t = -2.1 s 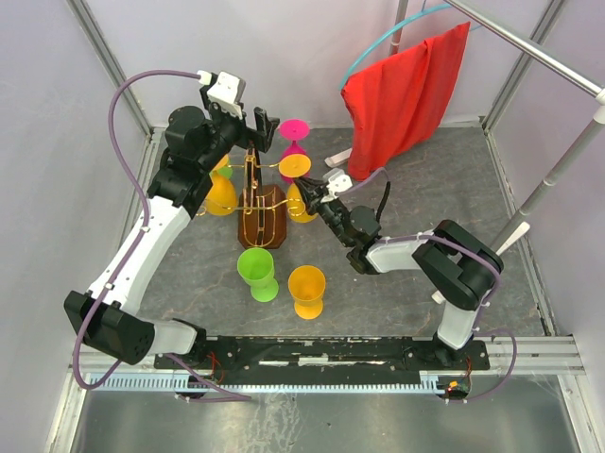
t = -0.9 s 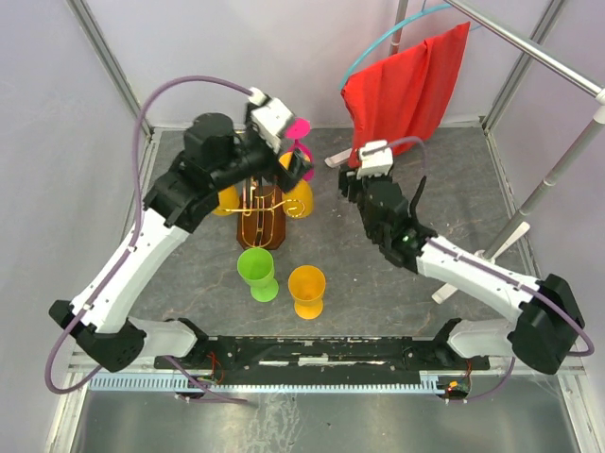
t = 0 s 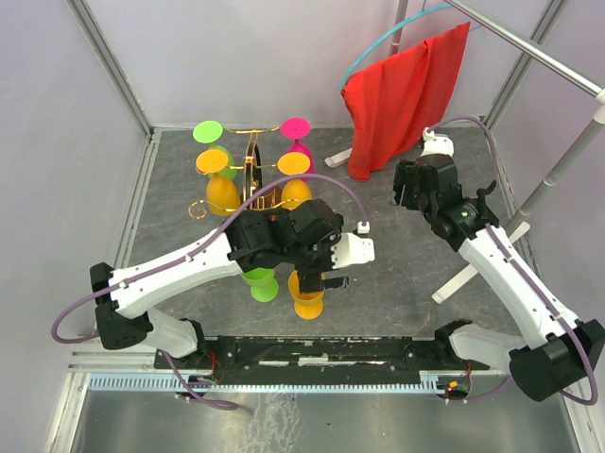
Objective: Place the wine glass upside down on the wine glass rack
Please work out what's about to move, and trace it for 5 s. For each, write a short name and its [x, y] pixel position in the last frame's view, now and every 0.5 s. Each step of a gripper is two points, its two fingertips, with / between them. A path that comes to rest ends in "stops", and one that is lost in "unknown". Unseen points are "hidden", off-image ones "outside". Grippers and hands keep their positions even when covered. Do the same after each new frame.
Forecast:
orange wine glass: [307, 291] [307, 291] [307, 291] [322, 281] [337, 246] [339, 183] [346, 144] [335, 131] [335, 129] [343, 128] [346, 126]
robot's left gripper: [323, 244]/[326, 283] [311, 254]/[313, 290] [317, 254]/[319, 286] [324, 272]/[324, 272] [346, 242]/[346, 242] [308, 166]/[308, 166] [324, 144]/[324, 144] [308, 141]/[308, 141] [308, 141]/[308, 141] [318, 142]/[318, 142] [320, 141]/[320, 141]
robot's right gripper: [395, 189]/[422, 191] [397, 195]/[422, 197] [397, 194]/[423, 196] [400, 193]/[425, 195] [402, 191]/[429, 193] [404, 191]/[430, 195] [383, 147]/[406, 157] [372, 109]/[379, 126] [361, 92]/[358, 107] [347, 97]/[345, 105] [350, 95]/[349, 98]

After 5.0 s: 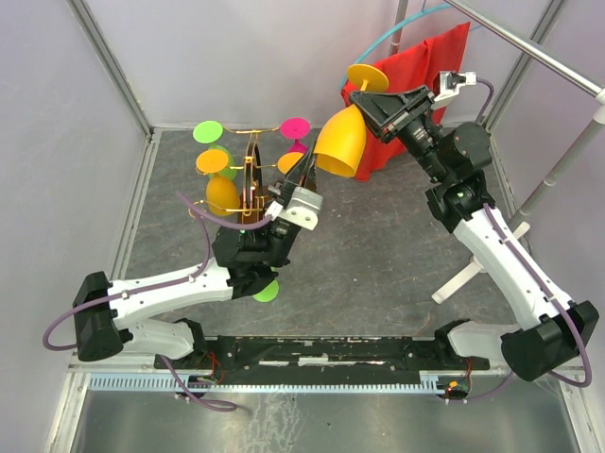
orange wine glass: [346, 126] [345, 126] [348, 129] [361, 147] [364, 194] [343, 224] [319, 231] [307, 232] [295, 230] [295, 221] [303, 210]
robot's left gripper: [320, 141]/[320, 141] [320, 147]/[320, 147] [321, 153]/[331, 158] [291, 173]/[316, 189] [245, 73]/[282, 85] [264, 88]/[292, 98] [256, 87]/[285, 97] [253, 89]/[283, 98] [250, 88]/[280, 97] [245, 89]/[276, 97] [245, 89]/[275, 97]
robot's right gripper: [350, 94]/[350, 97] [349, 94]/[349, 96] [350, 97]/[351, 98] [364, 110]/[365, 110] [360, 175]/[361, 174] [332, 207]/[334, 206] [306, 219]/[307, 217] [295, 222]/[296, 220] [284, 221]/[286, 219] [286, 207]/[288, 205] [298, 196]/[300, 194]

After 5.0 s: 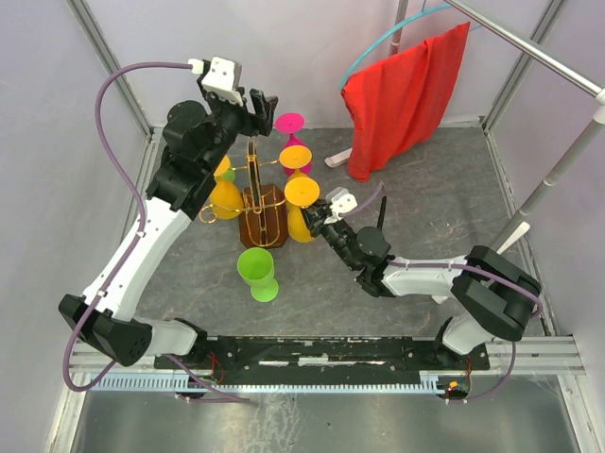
orange wine glass: [302, 210] [316, 214] [310, 226] [305, 221] [311, 221] stops
robot's left gripper: [245, 89]/[276, 97] [245, 92]/[276, 101] [244, 96]/[275, 104] [239, 101]/[273, 110] [238, 119]/[272, 134] [241, 168]/[269, 187] [202, 132]/[240, 145] [170, 139]/[205, 141] [169, 137]/[205, 139] stops
robot's right gripper: [297, 196]/[299, 194] [310, 199]/[312, 198] [300, 214]/[302, 213] [313, 225]/[327, 212] [337, 217]/[356, 206] [338, 217]/[358, 207] [296, 242]/[312, 231] [262, 213]/[291, 194] [245, 188]/[272, 173] [263, 208]/[287, 192] [262, 256]/[281, 237]

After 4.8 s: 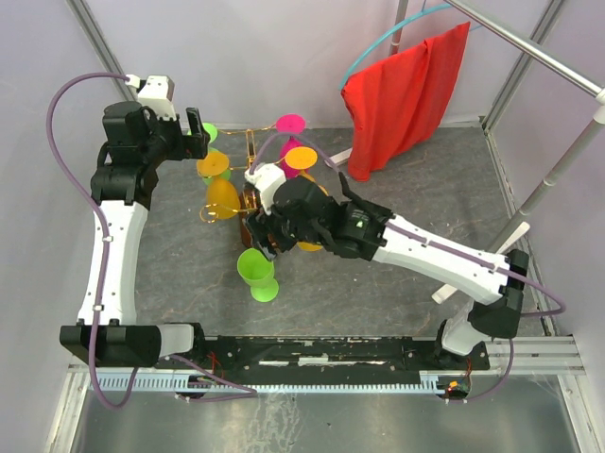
green wine glass: [258, 274] [258, 274] [258, 274] [260, 276] [269, 273] [298, 210] [287, 169] [274, 149] [272, 131] [269, 136] [275, 139]
robot's left gripper: [172, 134]/[207, 136] [173, 134]/[208, 135] [173, 134]/[208, 134] [168, 132]/[204, 133] [169, 133]/[205, 134] [174, 130]/[209, 130] [177, 118]/[203, 102] [205, 114]/[227, 109] [227, 118]/[236, 122] [231, 123]/[235, 125] [232, 123]/[232, 123]
robot's right gripper: [255, 241]/[275, 221] [263, 259]/[282, 242] [265, 262]/[283, 247] [266, 263]/[278, 253] [280, 260]/[280, 260] [324, 188]/[324, 188] [295, 156]/[295, 156] [292, 120]/[292, 120] [295, 116]/[295, 116] [291, 119]/[291, 119] [288, 137]/[305, 122]

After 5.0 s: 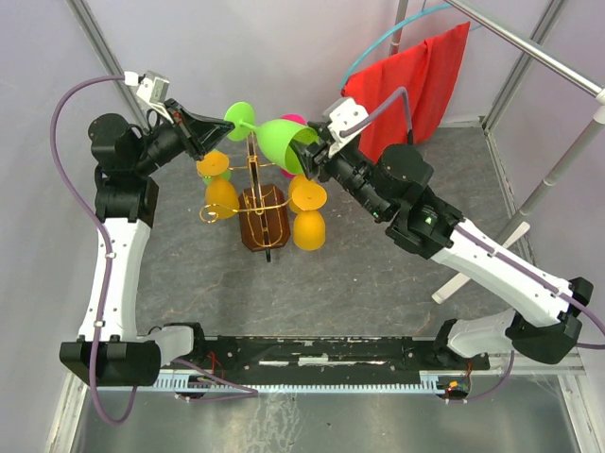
green wine glass: [275, 140] [274, 129] [284, 156] [291, 166] [295, 169] [296, 167] [299, 166] [327, 170] [312, 193] [270, 225] [251, 239]
robot's left gripper: [232, 123]/[232, 123] [223, 104]/[223, 104] [245, 124]/[245, 124] [252, 127]/[252, 127] [254, 132]/[254, 132] [250, 136]/[250, 136] [245, 126]/[254, 141] [231, 107]/[252, 129] [195, 84]/[218, 89] [174, 88]/[200, 92] [179, 99]/[204, 102]
robot's right gripper: [288, 138]/[306, 122] [335, 161]/[364, 134] [278, 143]/[300, 115] [264, 162]/[279, 141] [263, 148]/[270, 139] [260, 143]/[263, 140] [270, 144]/[271, 142] [300, 141]/[301, 140] [294, 170]/[296, 169] [246, 204]/[247, 202] [235, 227]/[237, 226]

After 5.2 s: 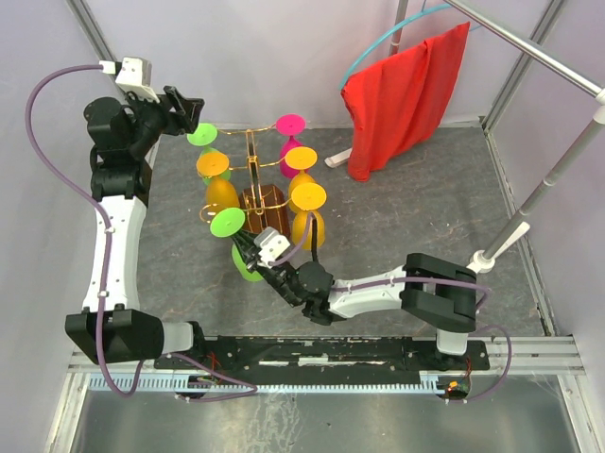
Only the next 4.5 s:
green wine glass: [241, 246] [238, 240] [235, 235] [228, 233] [223, 235] [220, 235] [218, 240] [229, 244] [224, 240] [225, 240]
robot's left gripper: [176, 97]/[202, 100] [175, 97]/[201, 100] [175, 97]/[201, 100] [176, 97]/[201, 100] [176, 97]/[201, 100] [177, 99]/[202, 102] [177, 99]/[202, 102] [178, 101]/[203, 103] [175, 101]/[207, 103] [164, 91]/[197, 87]
robot's right gripper: [229, 227]/[230, 226] [223, 223]/[225, 221] [223, 214]/[225, 213] [216, 215]/[218, 214] [209, 218]/[210, 217] [207, 217]/[208, 216] [203, 223]/[205, 222] [215, 228]/[217, 227] [222, 237]/[233, 228] [233, 254]/[257, 232]

